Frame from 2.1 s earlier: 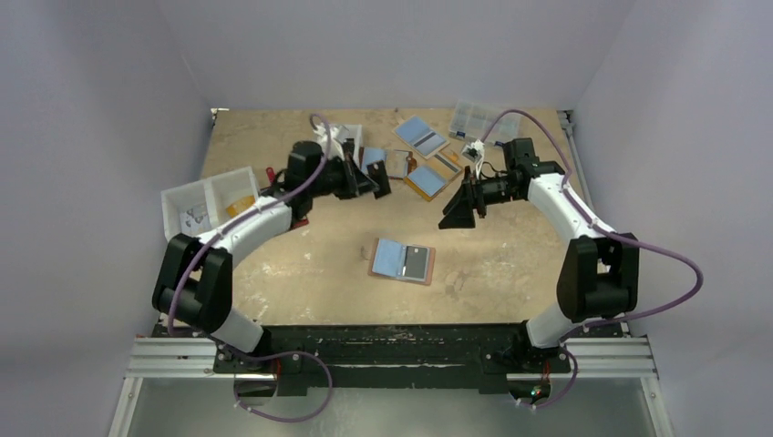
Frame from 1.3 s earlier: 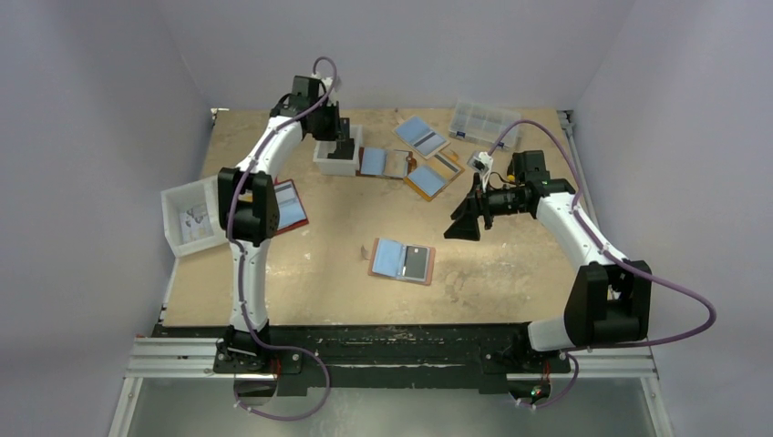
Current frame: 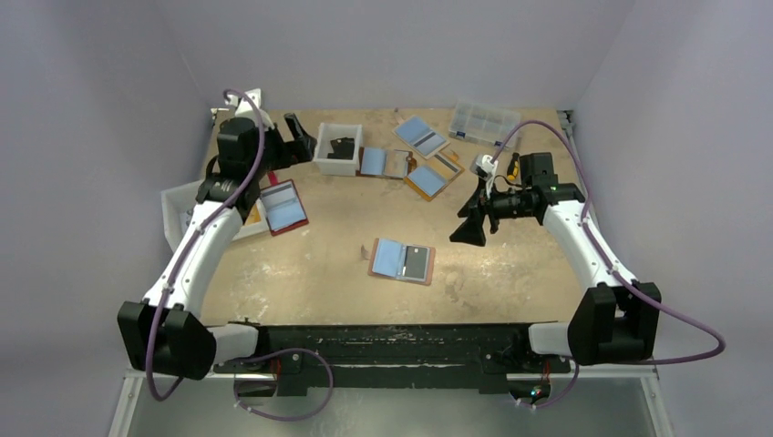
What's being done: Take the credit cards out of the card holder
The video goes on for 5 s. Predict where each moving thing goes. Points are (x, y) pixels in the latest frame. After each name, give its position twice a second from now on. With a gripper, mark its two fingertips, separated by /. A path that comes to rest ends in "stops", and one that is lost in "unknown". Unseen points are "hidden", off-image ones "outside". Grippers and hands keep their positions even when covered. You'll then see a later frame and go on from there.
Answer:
robot's left gripper: (282, 147)/(316, 140) (301, 200)/(329, 195) (303, 222)/(329, 212) (308, 235)/(333, 226) (313, 248)/(336, 239) (314, 249)/(337, 241) (312, 257)/(336, 251) (316, 268)/(341, 267) (317, 270)/(343, 268) (321, 266)/(347, 261) (373, 249)/(395, 247)
robot's right gripper: (450, 237)/(458, 214) (457, 242)/(467, 216) (467, 242)/(480, 217) (478, 240)/(492, 219) (485, 238)/(502, 219) (484, 237)/(498, 215) (491, 242)/(508, 217) (512, 242)/(535, 223) (518, 242)/(541, 226) (513, 248)/(533, 228) (450, 241)/(455, 230)

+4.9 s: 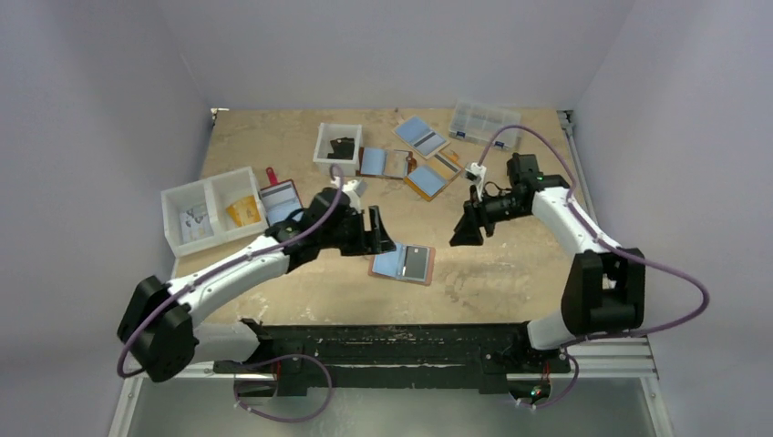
black credit card: (415, 262) (415, 262) (415, 262) (415, 262) (415, 262) (415, 262) (413, 262) (409, 263) (404, 265) (398, 266) (390, 264)
robot's left gripper: (372, 248)/(394, 247) (392, 255)/(409, 253) (398, 254)/(413, 253) (401, 258)/(414, 257) (404, 260)/(417, 258) (405, 260)/(415, 258) (403, 260)/(407, 258) (402, 261)/(403, 260) (394, 264)/(395, 263) (388, 263)/(389, 263) (381, 261)/(382, 261)
robot's right gripper: (451, 241)/(456, 230) (433, 256)/(434, 257) (423, 254)/(425, 255) (422, 254)/(426, 255) (422, 255)/(426, 257) (420, 254)/(424, 256) (419, 254)/(421, 255) (416, 254)/(420, 256) (407, 258)/(416, 261) stops

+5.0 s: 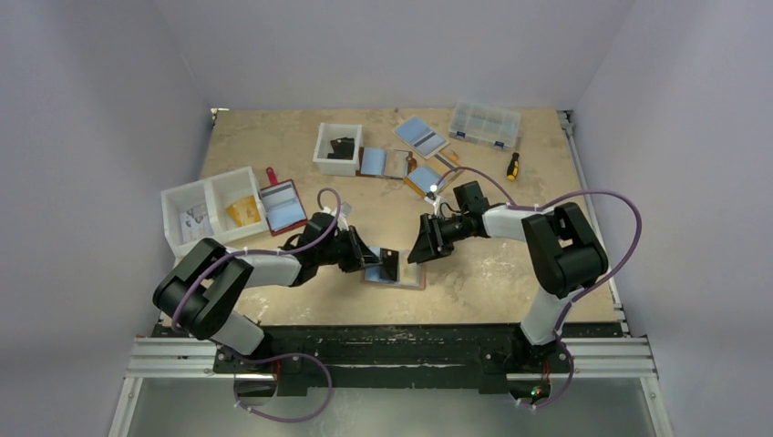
black credit card: (389, 264) (382, 267) (379, 255) (384, 251) (395, 246) (395, 245) (401, 247) (418, 232) (432, 218) stops
robot's left gripper: (380, 261)/(381, 261) (373, 262)/(374, 262) (374, 250)/(375, 250) (378, 245)/(379, 245) (388, 242)/(390, 242) (390, 238)/(391, 239) (366, 197)/(391, 200) (364, 190)/(385, 189) (377, 208)/(391, 197) (393, 196)/(413, 197) (422, 205)/(432, 209)
robot's right gripper: (408, 260)/(417, 261) (413, 257)/(416, 248) (418, 248)/(410, 222) (412, 247)/(399, 221) (406, 245)/(396, 225) (399, 241)/(399, 241) (406, 244)/(406, 244) (423, 230)/(423, 230) (438, 218)/(438, 218) stops

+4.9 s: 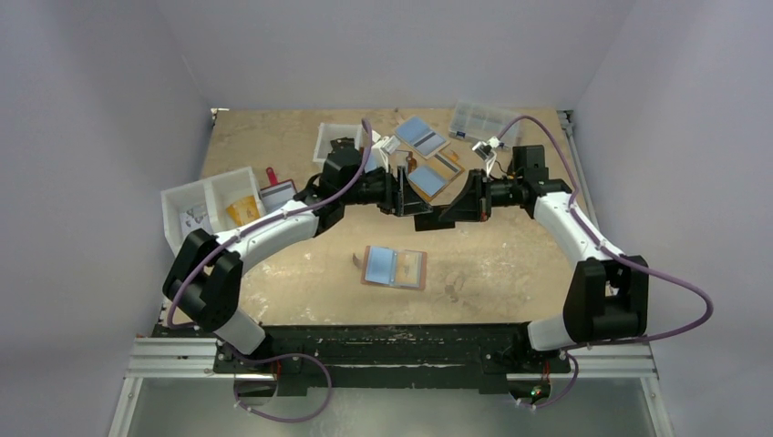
black credit card: (435, 217) (430, 219) (419, 222) (374, 183) (345, 152) (337, 136) (333, 133) (329, 130) (330, 129) (333, 127) (336, 133)
robot's left gripper: (421, 204)/(432, 208) (431, 214)/(432, 215) (417, 218)/(418, 218) (365, 180)/(366, 179) (342, 151)/(343, 151) (333, 134)/(334, 133) (326, 130)/(327, 129) (324, 128)/(325, 128) (325, 127)/(326, 126) (330, 125)/(331, 125) (342, 137)/(343, 136)
robot's right gripper: (439, 217)/(439, 217) (440, 218)/(440, 218) (444, 225)/(445, 210) (450, 230)/(456, 213) (452, 236)/(460, 218) (457, 235)/(467, 216) (459, 235)/(470, 217) stops

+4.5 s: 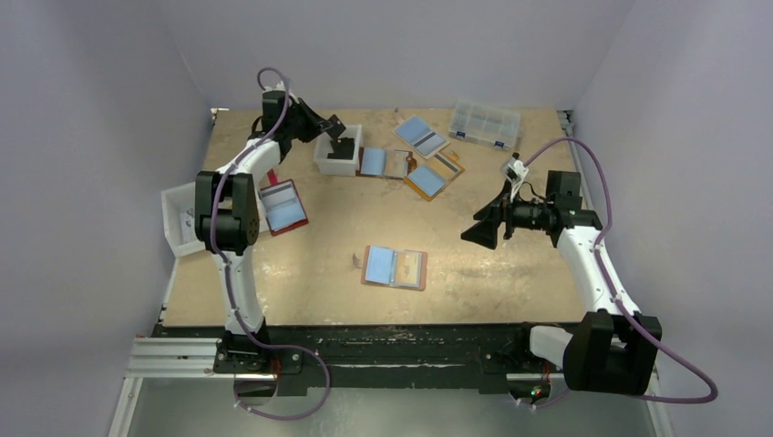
black credit card: (333, 127) (336, 134) (339, 140) (342, 147) stops
robot's left gripper: (331, 126)/(332, 125) (342, 138)/(343, 137) (330, 129)/(342, 121) (271, 120)/(299, 103) (289, 167)/(310, 151) (347, 236)/(374, 231) (380, 262)/(410, 264) (394, 274)/(417, 277) (395, 275)/(418, 278) (397, 276)/(411, 277) (394, 270)/(400, 269)
robot's right gripper: (462, 234)/(474, 216) (462, 233)/(474, 215) (463, 233)/(475, 214) (463, 234)/(475, 216) (463, 235)/(475, 218) (463, 235)/(475, 219) (463, 235)/(476, 219) (463, 235)/(476, 219) (463, 235)/(476, 219) (461, 234)/(472, 219) (429, 253)/(432, 247)

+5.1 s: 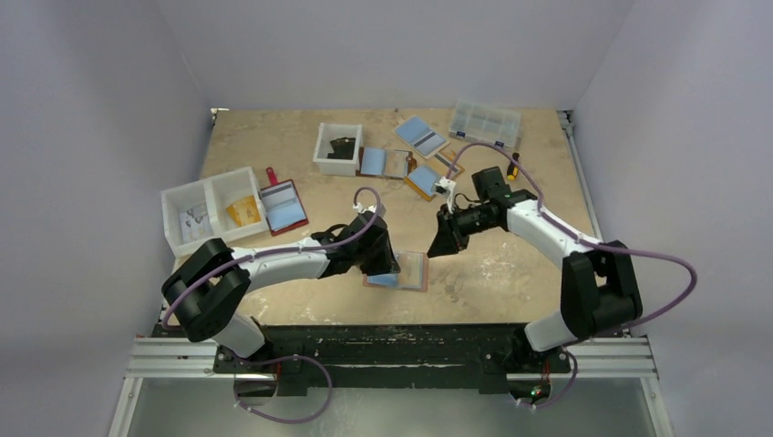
robot's right gripper: (427, 254)/(428, 251) (422, 263)/(423, 263) (411, 257)/(417, 249) (412, 261)/(420, 252) (411, 263)/(421, 250) (412, 263)/(420, 252) (412, 264)/(418, 252) (406, 265)/(411, 257) (412, 264)/(419, 255) stops

